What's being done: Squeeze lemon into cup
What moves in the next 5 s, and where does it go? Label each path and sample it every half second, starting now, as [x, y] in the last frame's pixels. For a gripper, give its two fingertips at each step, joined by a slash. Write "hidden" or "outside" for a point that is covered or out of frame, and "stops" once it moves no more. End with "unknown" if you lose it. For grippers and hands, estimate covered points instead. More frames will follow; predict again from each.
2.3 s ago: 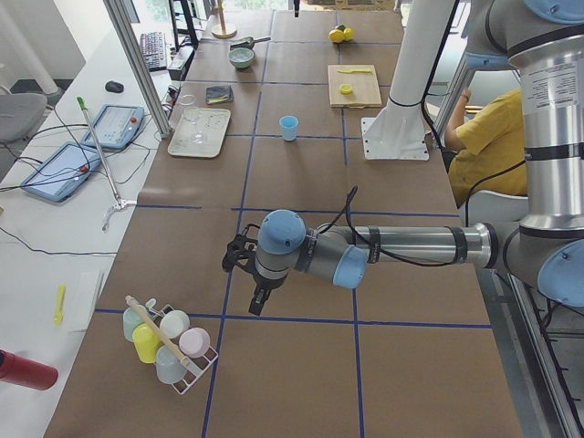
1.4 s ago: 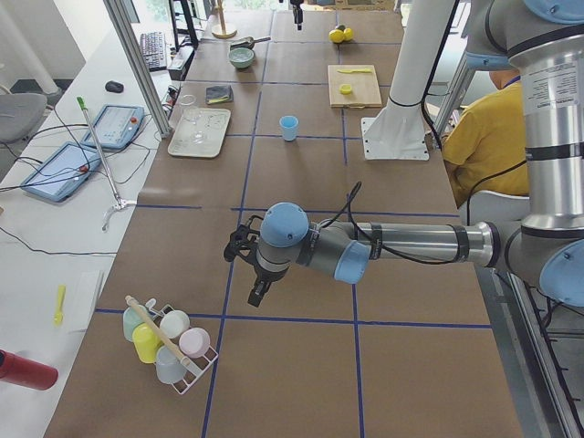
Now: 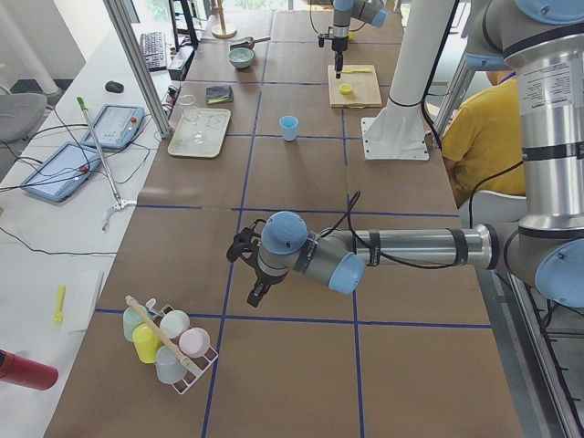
yellow lemon slice: [346, 88] [346, 88] [346, 88] [346, 88] [346, 88] [346, 87] [345, 86] [345, 85] [343, 82] [338, 78] [332, 78]
robot's right gripper: [339, 80]/[337, 72] [342, 86]/[341, 77] [346, 90]/[344, 81] [347, 93]/[345, 83] [346, 94]/[345, 84] [346, 94]/[345, 87] [345, 92]/[344, 87] [344, 90]/[343, 85] [344, 87]/[343, 83] [338, 83]/[338, 79] [330, 82]/[330, 78]

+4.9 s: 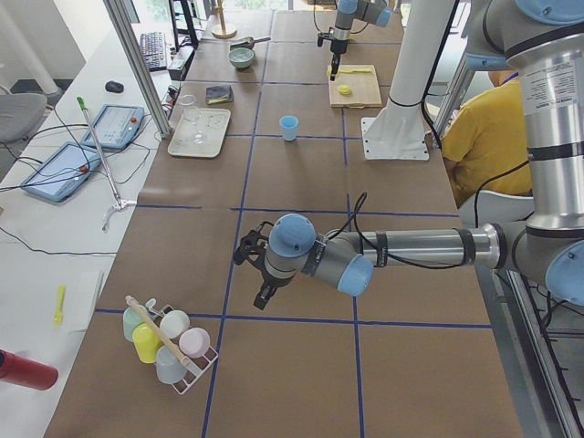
yellow lemon slice: [335, 76] [321, 86] [308, 96] [299, 104] [296, 108] [294, 114] hidden hidden hidden hidden hidden
robot's left gripper: [262, 301]/[279, 274] [262, 301]/[279, 274] [262, 301]/[279, 274] [262, 301]/[279, 274] [262, 300]/[279, 273] [262, 301]/[280, 274] [263, 300]/[280, 273] [262, 299]/[280, 272] [259, 285]/[274, 258] [276, 262]/[282, 236] [291, 255]/[294, 232]
robot's right gripper: [332, 82]/[332, 78] [320, 86]/[321, 82] [306, 103]/[308, 99] [292, 115]/[296, 110] [290, 118]/[294, 113] [287, 124]/[291, 119] [288, 126]/[293, 119] [284, 122]/[291, 113] [286, 100]/[294, 92] [292, 80]/[298, 72] [293, 74]/[298, 65]

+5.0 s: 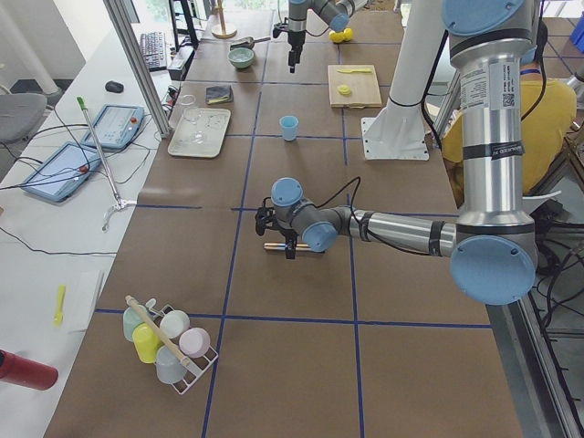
steel muddler with black tip: [295, 247] [295, 247] [294, 247] [293, 245] [294, 213] [295, 157] [295, 113] [291, 103] [287, 92] [284, 88] [284, 93]
robot's left gripper: [291, 255]/[294, 232] [282, 253]/[286, 231] [274, 259]/[279, 239] [275, 254]/[277, 246] [273, 223]/[275, 217] [269, 154]/[273, 148] [277, 97]/[281, 92] [270, 76]/[275, 72] [271, 70]/[277, 67] [276, 74]/[281, 71] [275, 80]/[280, 76]
robot's right gripper: [293, 74]/[298, 65] [294, 73]/[298, 64] [293, 74]/[298, 65] [293, 74]/[298, 65] [294, 74]/[298, 65] [296, 70]/[300, 61] [296, 63]/[302, 54] [296, 58]/[301, 49] stops

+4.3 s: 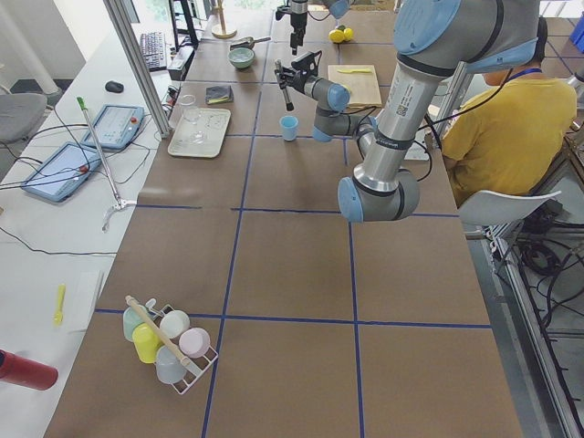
steel muddler with black tip: [285, 86] [284, 91] [283, 96] [283, 101] [284, 105] [285, 109] [285, 109] [285, 105] [281, 90] [273, 98] [263, 118]
robot's left gripper: [276, 72]/[281, 69] [276, 78]/[281, 75] [274, 83]/[280, 80] [274, 90]/[279, 87] [276, 96]/[281, 93] [277, 98]/[282, 95] [277, 99]/[282, 96] [277, 95]/[282, 92] [275, 76]/[280, 73] [266, 63]/[272, 60] [254, 92]/[260, 89]

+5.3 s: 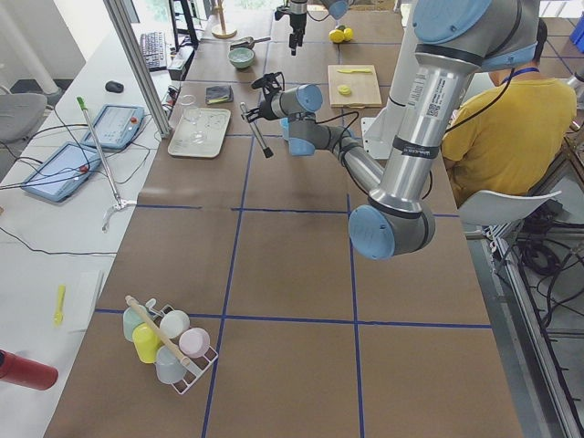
steel muddler with black tip: [256, 130] [258, 162] [260, 193] [265, 210] [273, 222] [280, 233] [282, 236] [282, 237] [282, 237] [282, 237] hidden
robot's left gripper: [243, 118]/[248, 115] [230, 160]/[236, 157] [236, 196]/[241, 191] [245, 221]/[247, 215] [251, 237]/[252, 230] [261, 239]/[263, 233] [263, 241]/[264, 235] [263, 241]/[265, 235] [262, 243]/[265, 227] [259, 238]/[268, 218] [238, 251]/[251, 229]
robot's right gripper: [295, 56]/[301, 48] [295, 56]/[301, 48] [295, 56]/[301, 48] [295, 56]/[301, 48] [295, 56]/[301, 48] [295, 56]/[301, 48] [295, 57]/[301, 48] [295, 57]/[301, 48] [295, 57]/[301, 48] [292, 48]/[297, 39] [292, 32]/[295, 23]

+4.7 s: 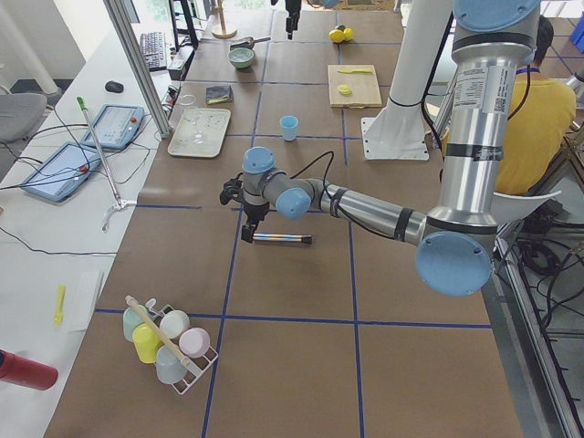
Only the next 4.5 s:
robot's left gripper: [248, 242]/[260, 222] [232, 260]/[246, 237] [226, 296]/[241, 267] [239, 314]/[251, 282] [251, 314]/[261, 281] [252, 315]/[262, 282] [246, 307]/[256, 274] [245, 308]/[255, 276] [251, 319]/[259, 286] [251, 319]/[259, 286]
robot's right gripper: [291, 39]/[296, 31] [291, 27]/[294, 18] [294, 23]/[295, 15] [293, 23]/[294, 15] [294, 22]/[294, 15] [291, 15]/[292, 9] stops

